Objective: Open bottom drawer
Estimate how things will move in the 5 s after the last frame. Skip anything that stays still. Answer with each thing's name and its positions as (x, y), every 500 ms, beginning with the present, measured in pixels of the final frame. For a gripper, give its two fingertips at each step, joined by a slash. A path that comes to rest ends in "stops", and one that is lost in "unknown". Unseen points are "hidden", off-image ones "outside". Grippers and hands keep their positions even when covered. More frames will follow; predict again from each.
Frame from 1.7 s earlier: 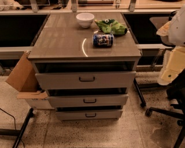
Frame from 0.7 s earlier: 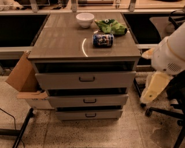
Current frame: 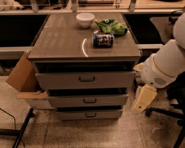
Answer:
robot gripper with yellow fingers: (134, 69)/(134, 111) (125, 80)/(127, 123) (117, 91)/(119, 132) (111, 100)/(114, 138) (110, 101)/(114, 137) (109, 103)/(114, 138) (108, 106)/(114, 138) (106, 108)/(113, 138) (104, 110)/(111, 136) (103, 111)/(110, 137) (103, 113)/(109, 138)

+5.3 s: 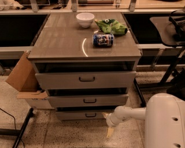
robot gripper with yellow fingers: (102, 113)/(108, 137) (102, 111)/(107, 135) (101, 110)/(105, 133) (100, 109)/(103, 130) (99, 108)/(101, 127) (100, 111)/(101, 123) (100, 114)/(101, 121) (100, 115)/(101, 122) (100, 115)/(101, 121) (100, 114)/(102, 124) (100, 114)/(102, 126)

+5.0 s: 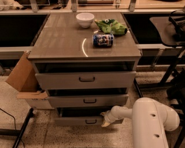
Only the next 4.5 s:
grey drawer with black handle: (89, 117) (89, 117) (89, 117) (89, 118) (89, 120) (89, 122) (89, 124) stops
robot gripper with yellow fingers: (100, 114)/(102, 126) (100, 109)/(104, 131) (100, 110)/(104, 133) (100, 115)/(103, 131) (101, 120)/(102, 132) (101, 124)/(102, 134) (101, 128)/(102, 136) (102, 126)/(104, 137) (104, 120)/(109, 141) (105, 117)/(112, 143)

